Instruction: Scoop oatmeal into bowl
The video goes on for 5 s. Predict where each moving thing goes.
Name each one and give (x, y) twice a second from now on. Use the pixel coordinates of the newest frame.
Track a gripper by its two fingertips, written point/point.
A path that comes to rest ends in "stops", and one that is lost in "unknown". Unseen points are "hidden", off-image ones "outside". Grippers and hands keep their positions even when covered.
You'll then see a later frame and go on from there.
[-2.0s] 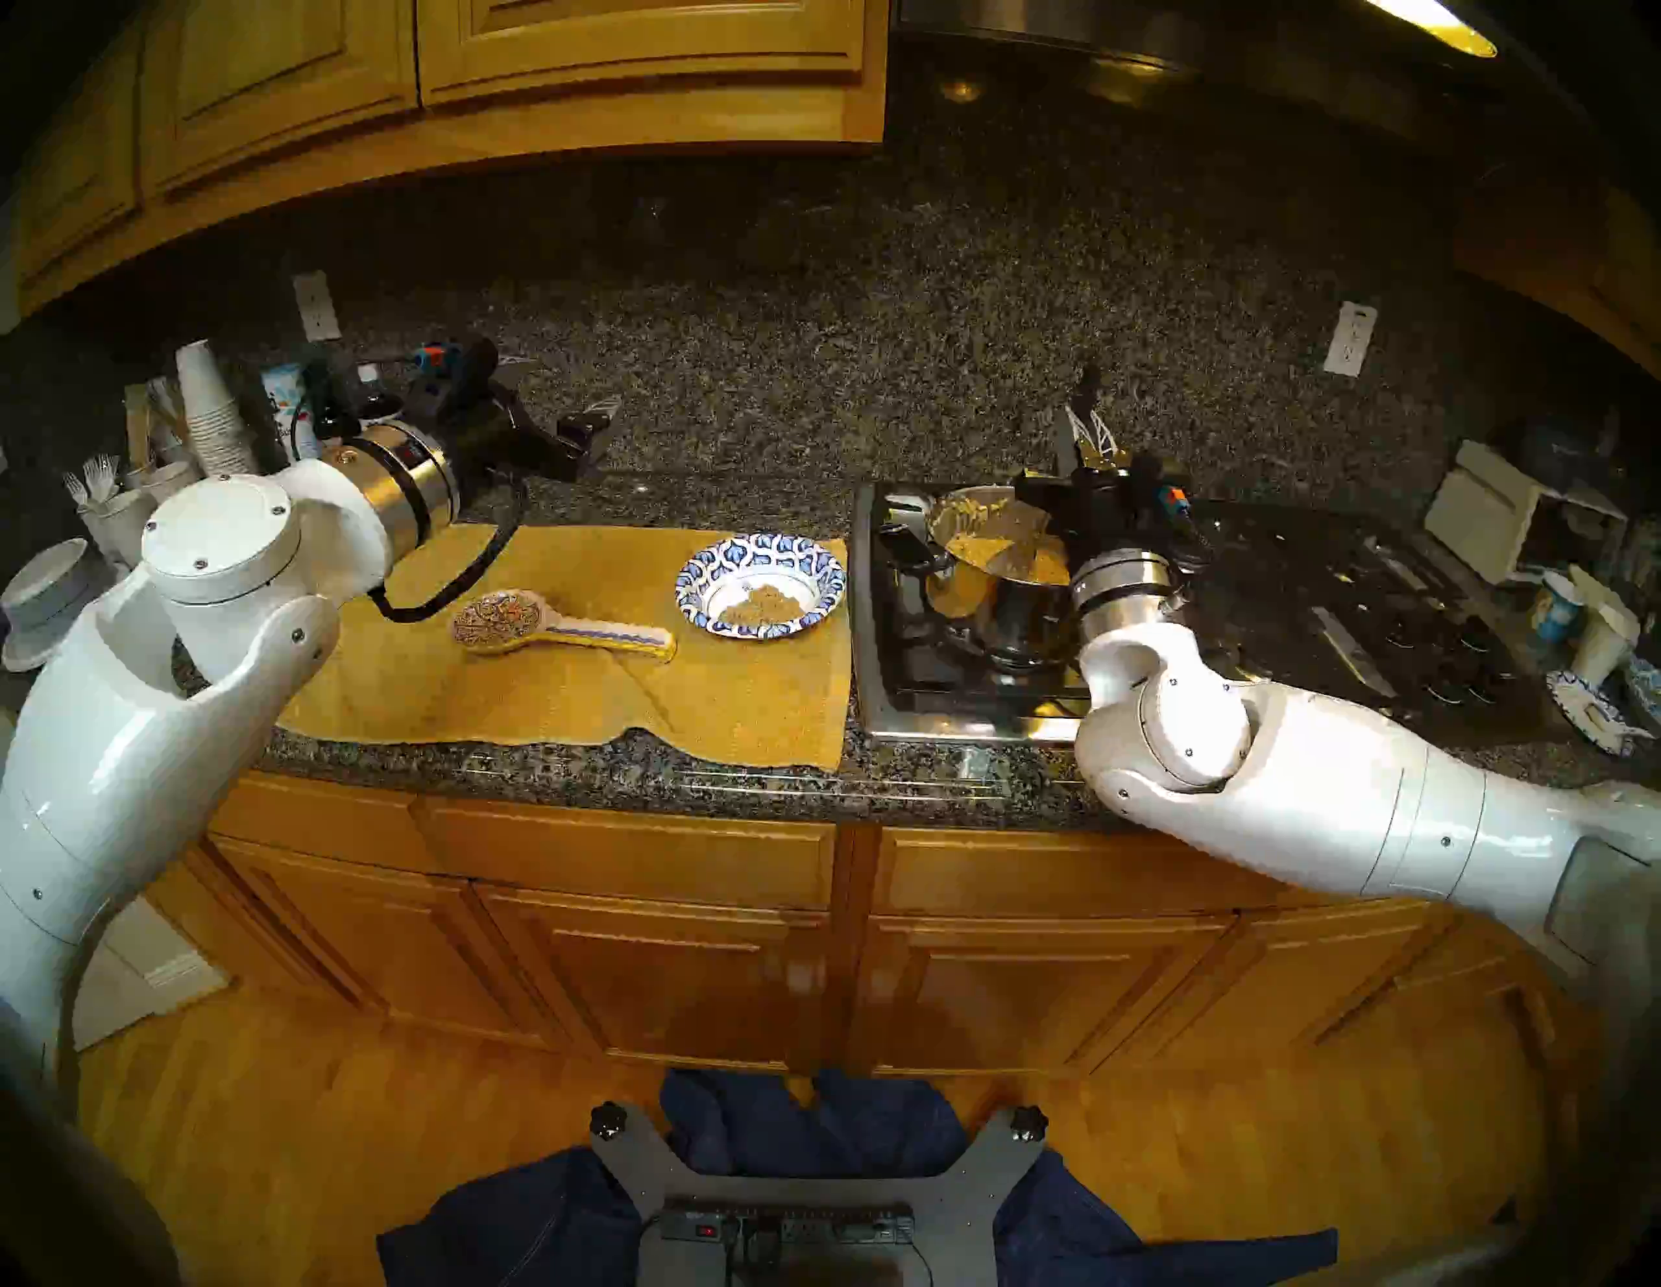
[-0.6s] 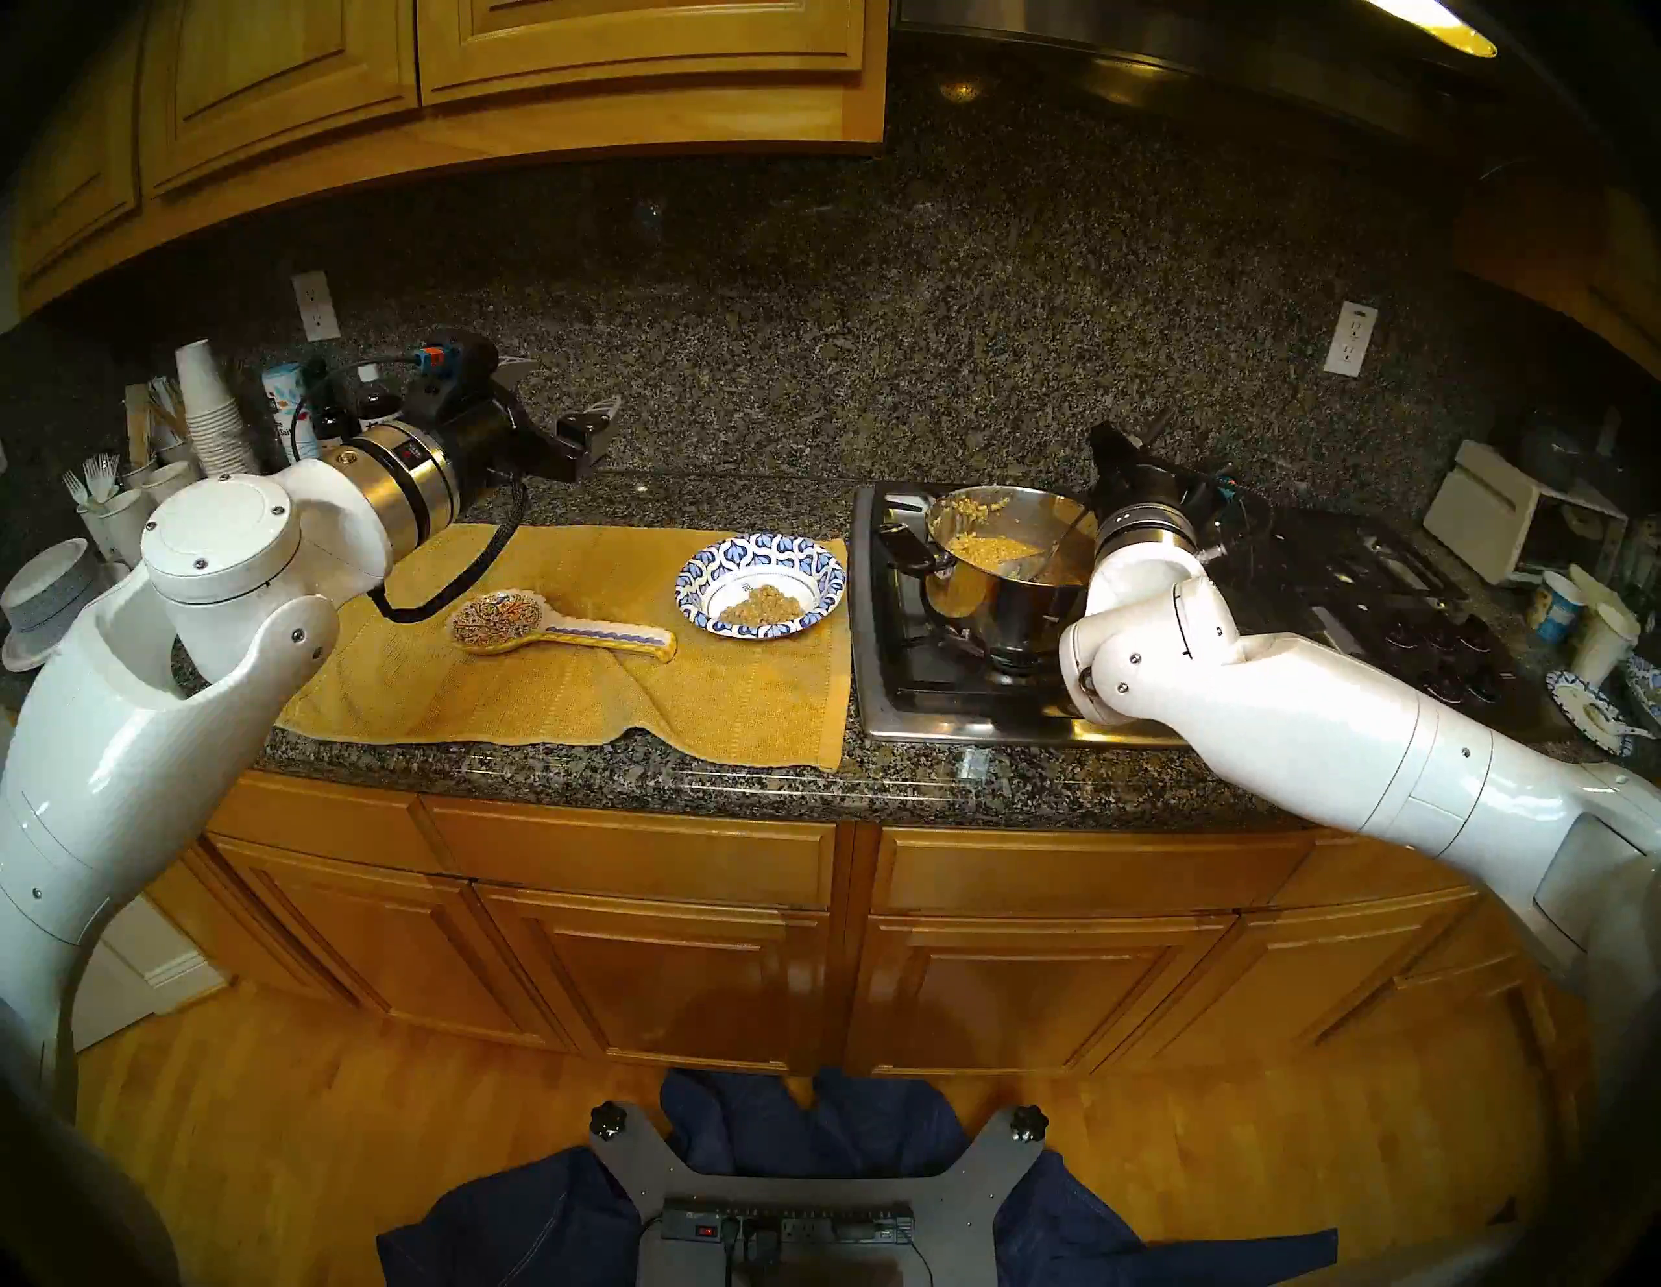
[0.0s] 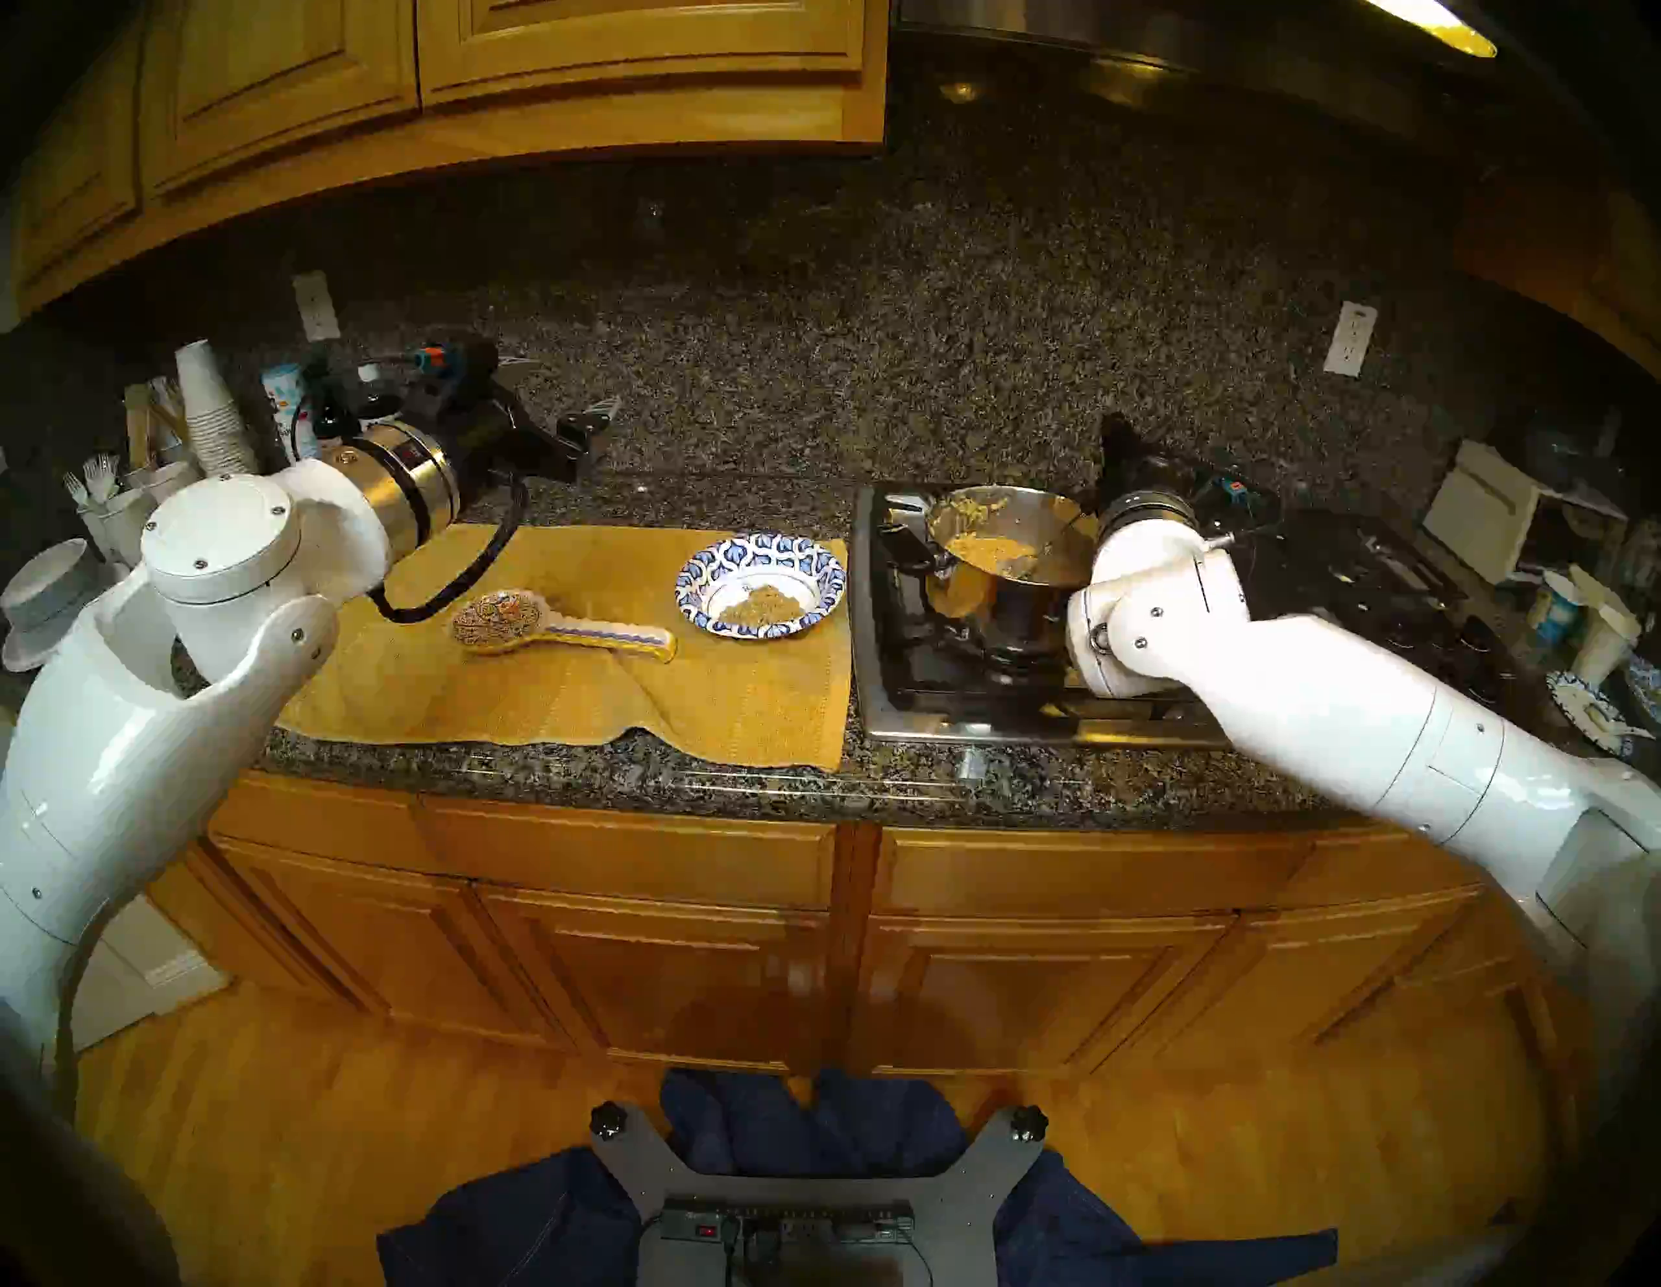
metal serving spoon with black handle: (1054, 534) (1023, 516) (1035, 500) (1048, 507) (1060, 520) (1064, 509) (1007, 501) (949, 494) (884, 496) (824, 523) (807, 536)
robot's right gripper: (1138, 466)/(1138, 463) (1146, 426)/(1146, 423) (1161, 421)/(1161, 419) (1186, 445)/(1186, 443) (1195, 463)/(1194, 460) (1199, 448)/(1199, 445) (1200, 423)/(1200, 420) (1136, 401)/(1136, 398) (1021, 421)/(1021, 419) (948, 439)/(947, 436) (911, 449)/(909, 447)

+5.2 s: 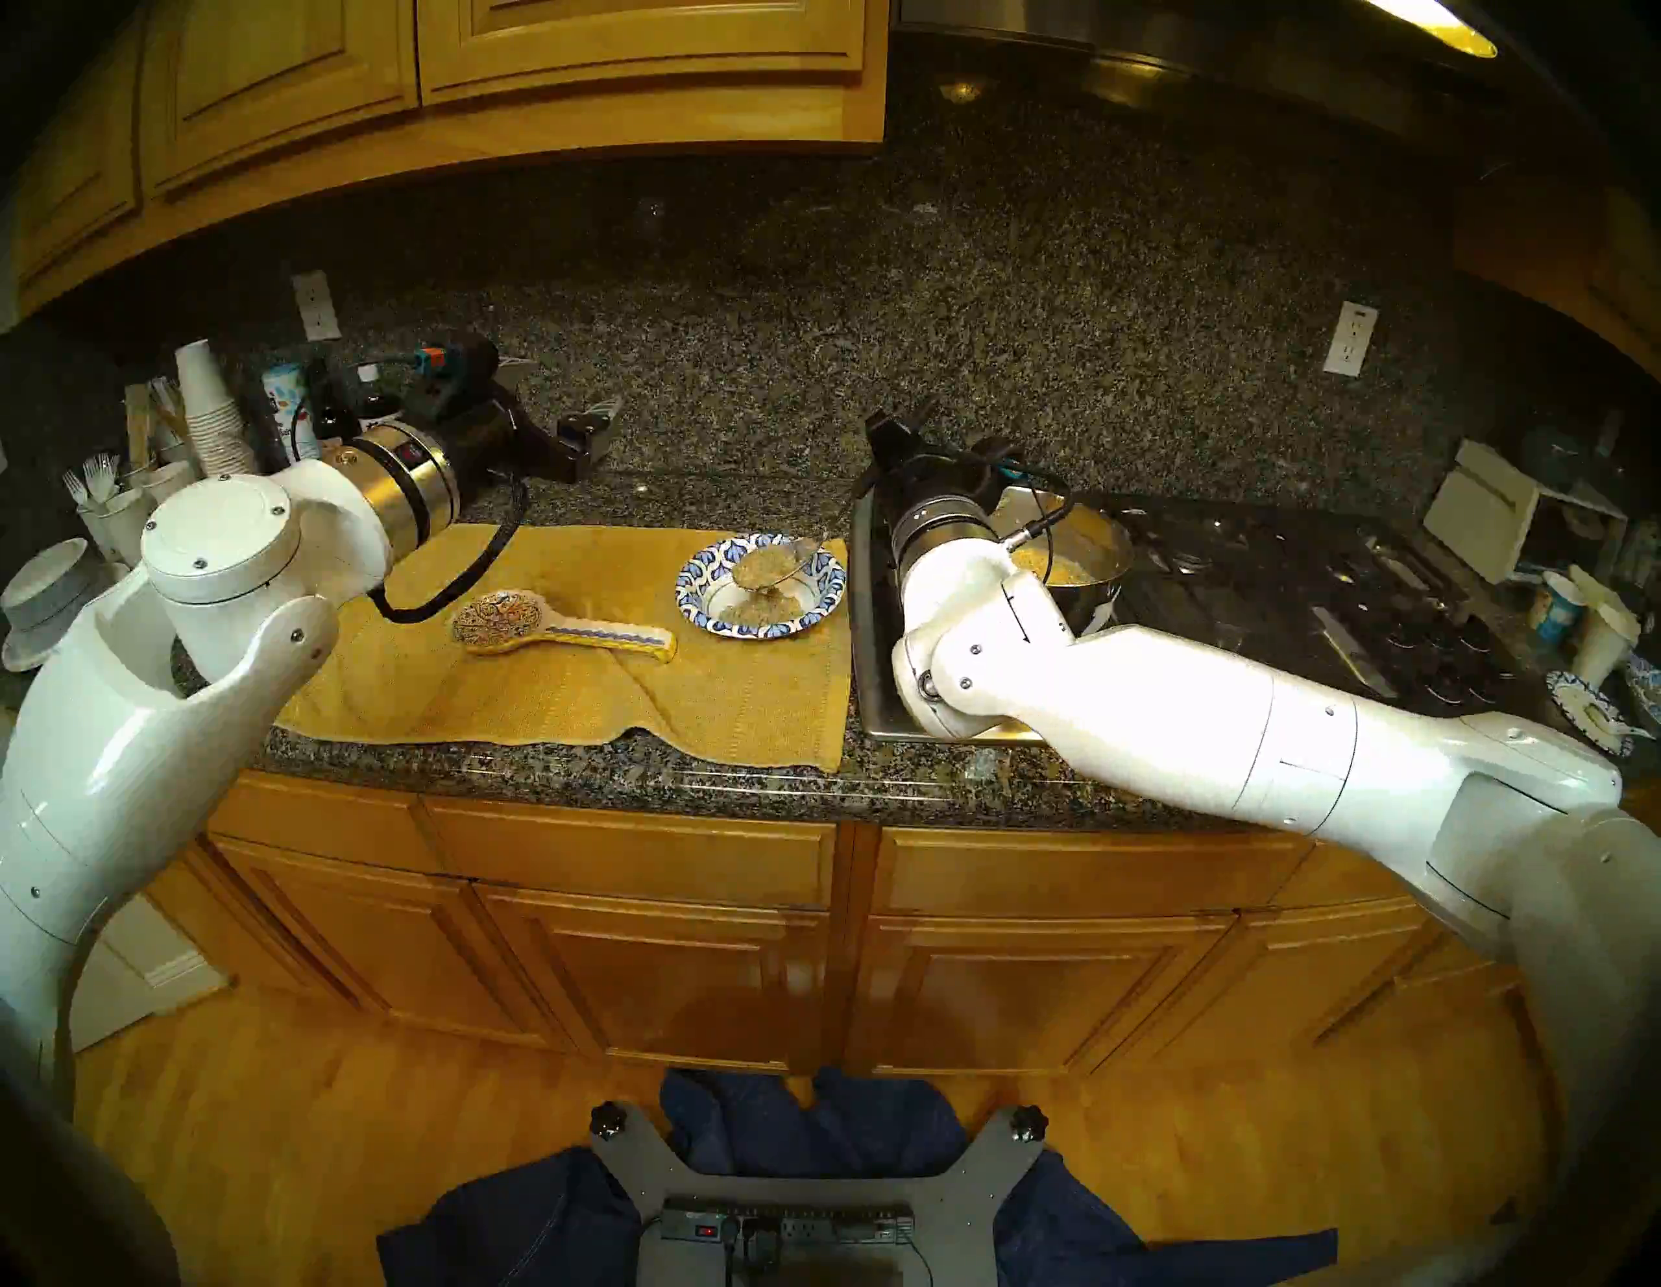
metal serving spoon with black handle: (805, 540) (794, 538) (784, 537) (791, 541) (782, 550) (774, 554) (780, 550) (789, 571) (801, 565) (799, 553) (796, 569)
robot's right gripper: (908, 449)/(906, 447) (896, 422)/(894, 421) (868, 435)/(867, 433) (870, 433)/(868, 432) (830, 441)/(828, 441) (790, 434)/(788, 435) (779, 427)/(776, 428) (763, 455)/(762, 457) (771, 483)/(769, 485) (783, 421)/(781, 424) (767, 471)/(766, 473)

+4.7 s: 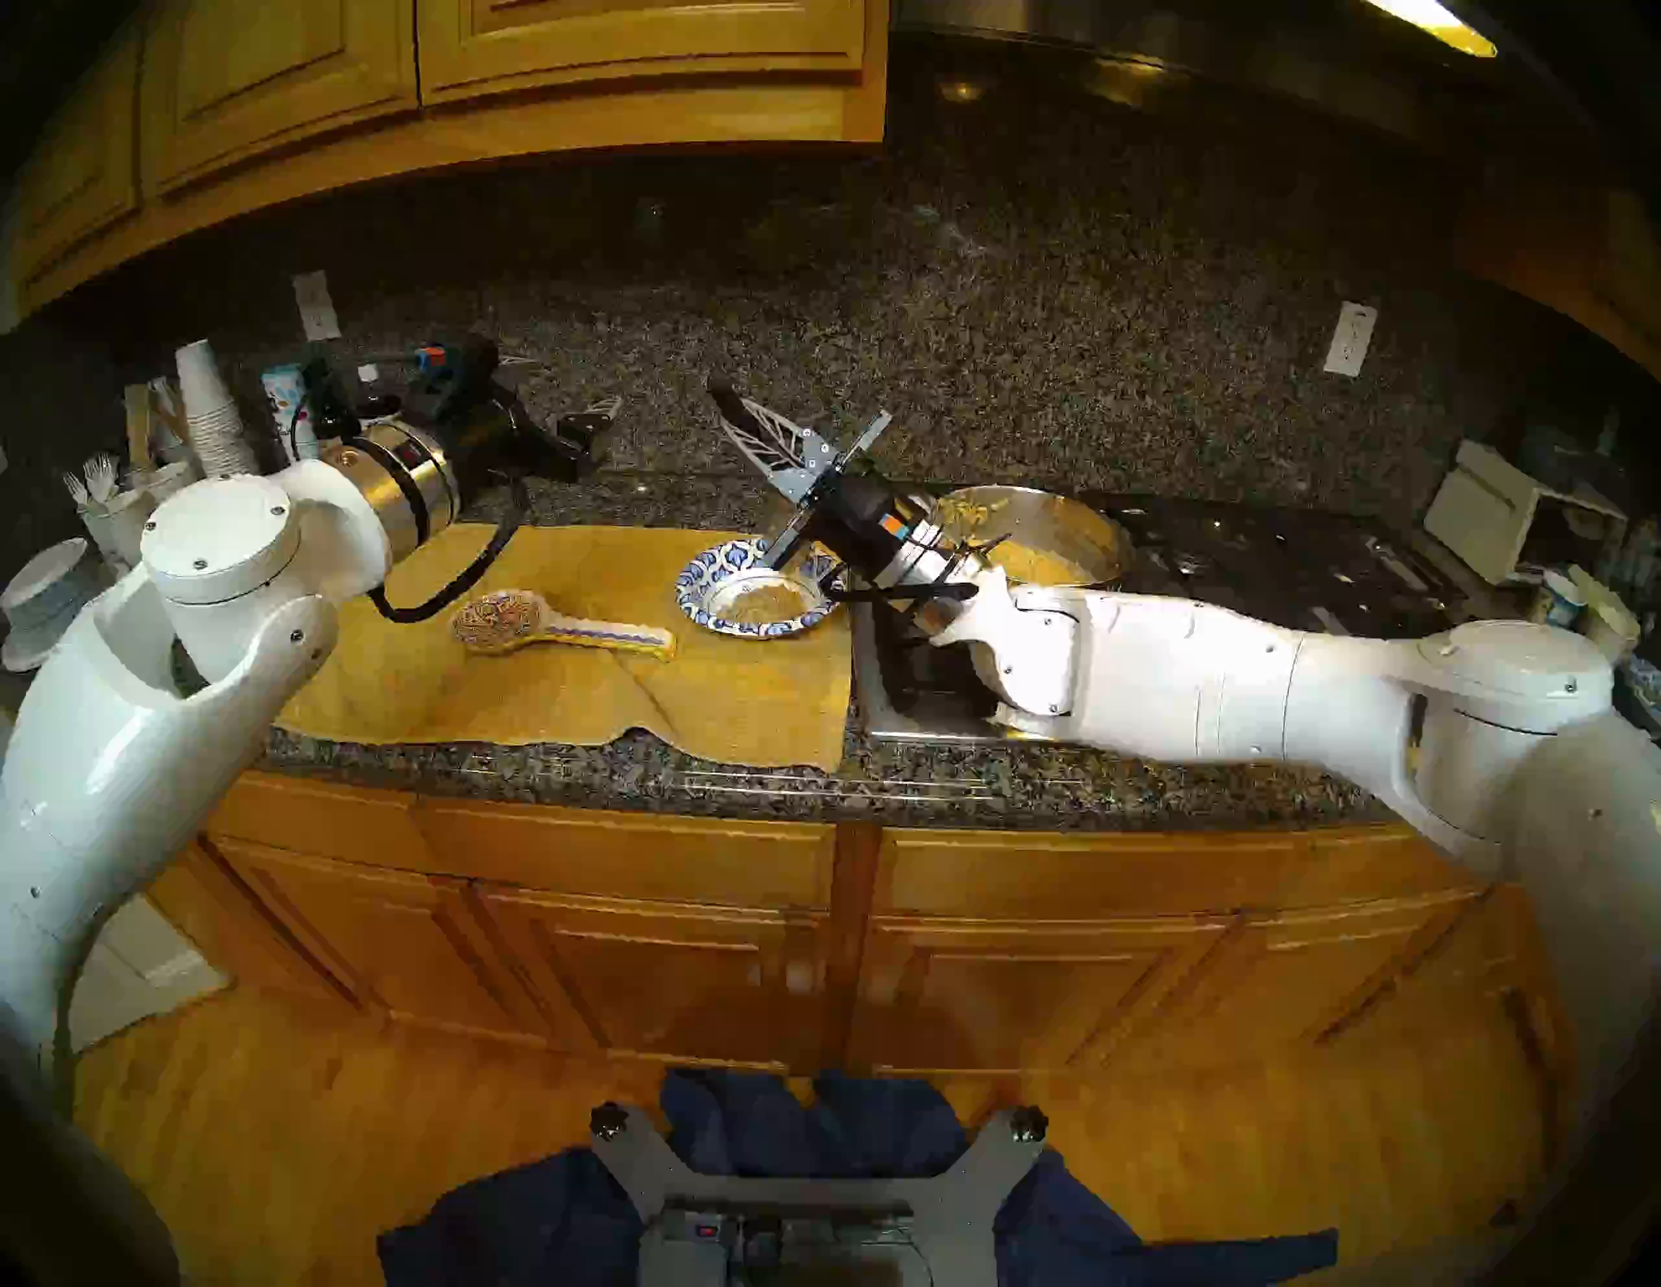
metal serving spoon with black handle: (794, 555) (797, 579) (784, 542) (786, 475) (826, 406) (929, 390) (1022, 417) (1053, 460) (1068, 507) (1055, 531) (1025, 515)
robot's right gripper: (771, 441)/(770, 443) (770, 473)/(768, 475) (775, 422)/(773, 424) (823, 345)/(821, 346) (903, 259)/(900, 259) (1035, 242)/(1032, 242) (1139, 287)/(1137, 286) (1193, 357)/(1190, 357) (1160, 421)/(1158, 421) (1083, 420)/(1081, 421) (1087, 399)/(1085, 399)

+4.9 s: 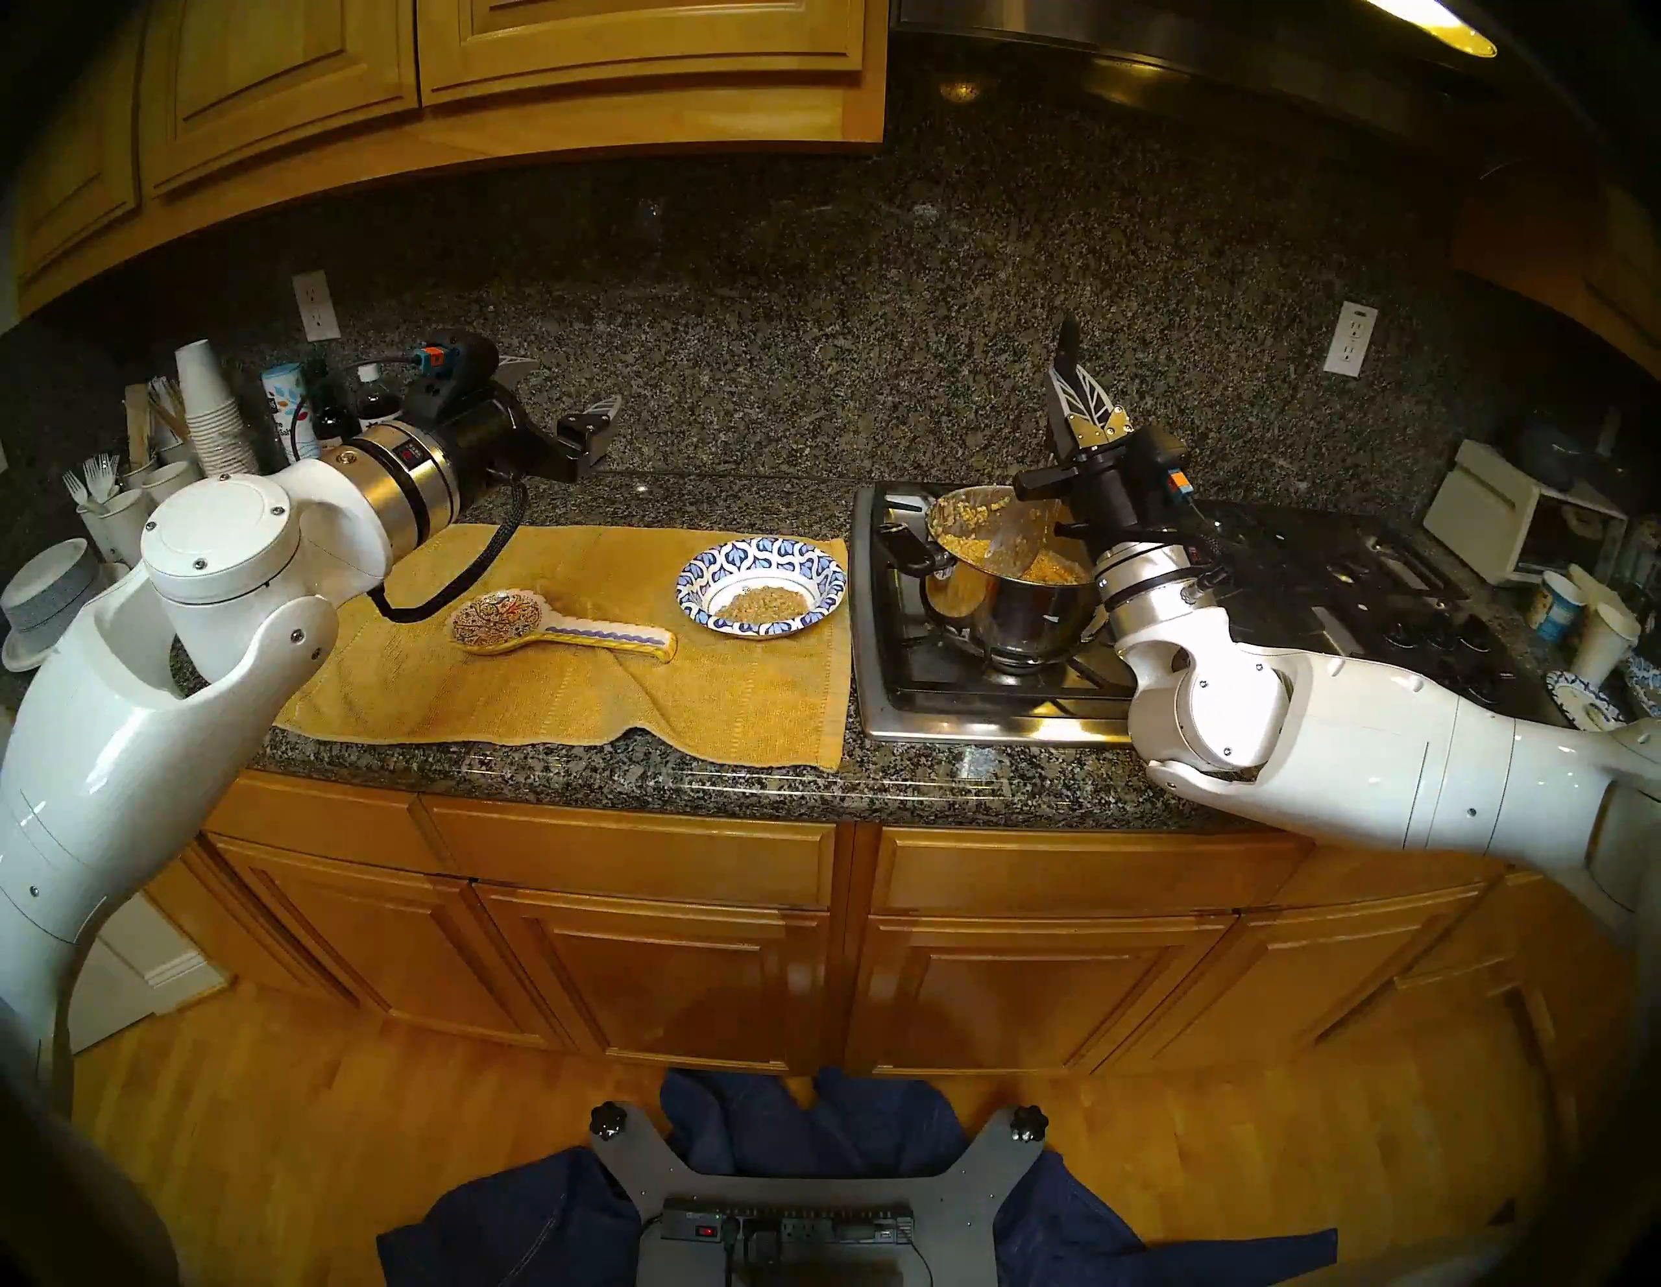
robot's right gripper: (1082, 403)/(1080, 403) (1074, 407)/(1071, 406) (1085, 412)/(1083, 412) (1124, 405)/(1122, 405) (1092, 425)/(1090, 426) (1083, 437)/(1081, 437) (1079, 440)/(1077, 440) (1112, 441)/(1111, 440) (1135, 459)/(1133, 458) (1103, 453)/(1101, 452) (1082, 455)/(1081, 453)

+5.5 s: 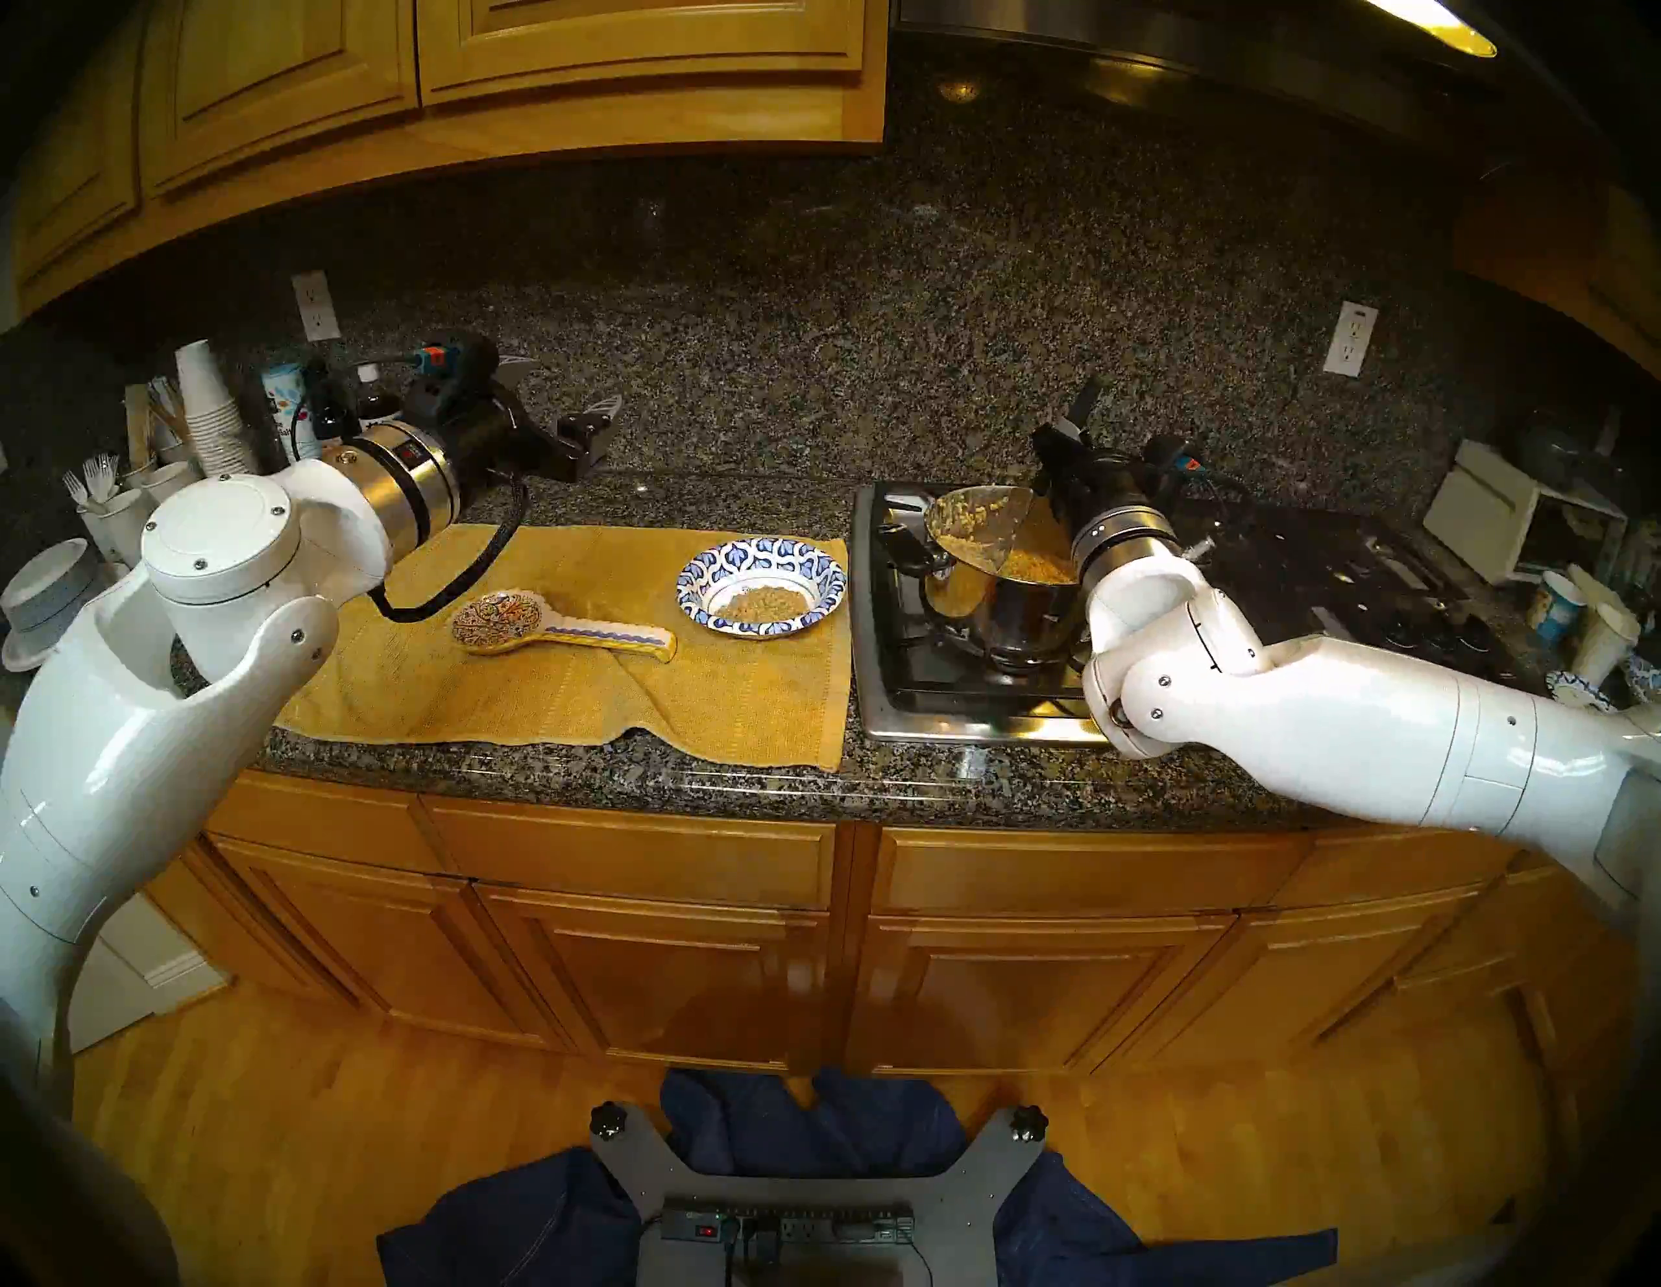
metal serving spoon with black handle: (1017, 519) (1030, 527) (1047, 530) (1054, 530) (1054, 522) (1054, 509) (1054, 496) (1054, 490) (1051, 486) (1020, 467) (916, 459)
robot's right gripper: (1081, 447)/(1079, 446) (1104, 461)/(1103, 459) (1129, 450)/(1128, 448) (1152, 446)/(1151, 444) (1165, 410)/(1165, 408) (1173, 396)/(1173, 394) (1183, 401)/(1182, 399) (1186, 404)/(1185, 402) (1186, 403)/(1186, 400) (1155, 382)/(1155, 380) (1049, 369)/(1049, 366)

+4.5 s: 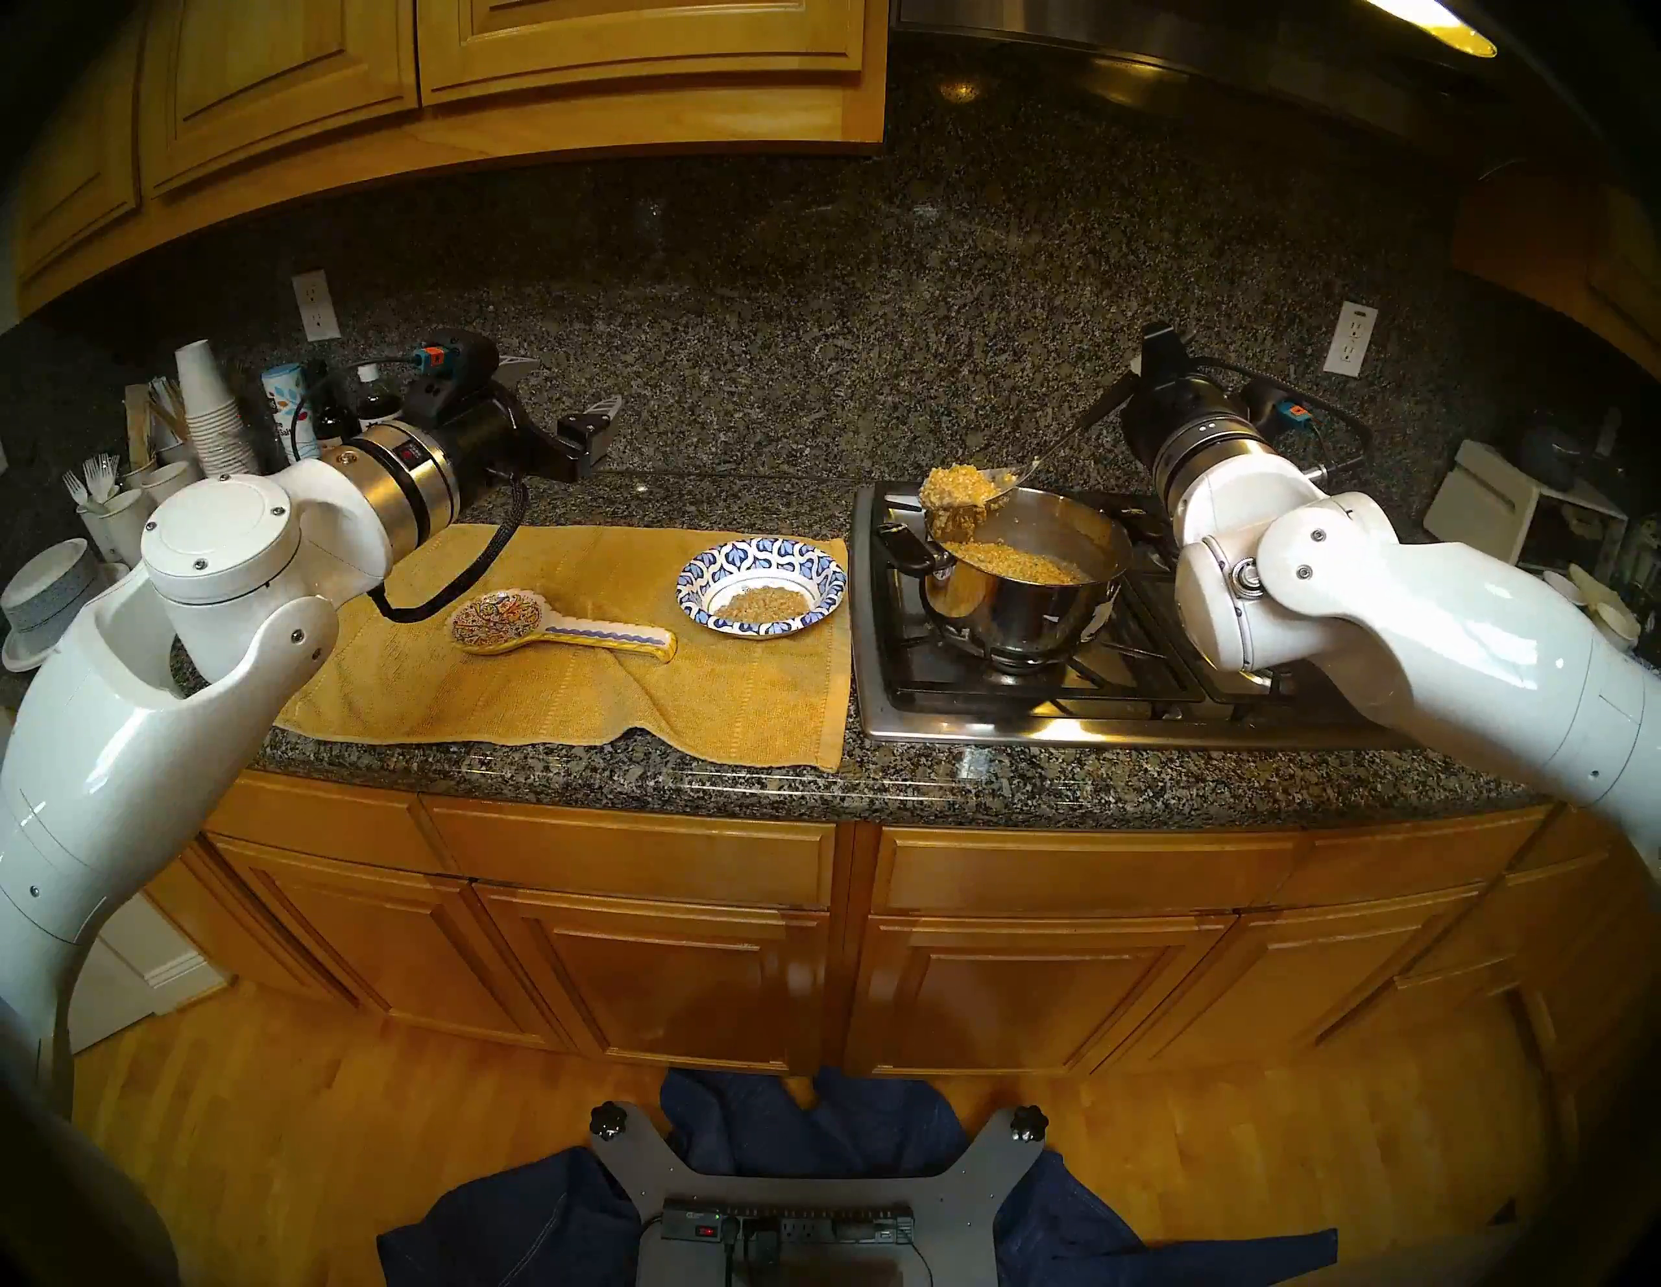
metal serving spoon with black handle: (1020, 467) (916, 459) (810, 521) (786, 537) stops
robot's right gripper: (1155, 382)/(1155, 380) (1049, 369)/(1049, 366) (918, 423)/(917, 421) (886, 445)/(885, 443) (879, 437)/(878, 436) (887, 418)/(885, 416) (872, 410)/(870, 409) (846, 398)/(844, 398) (802, 437)/(800, 438) (787, 423)/(785, 424) (769, 408)/(767, 410)

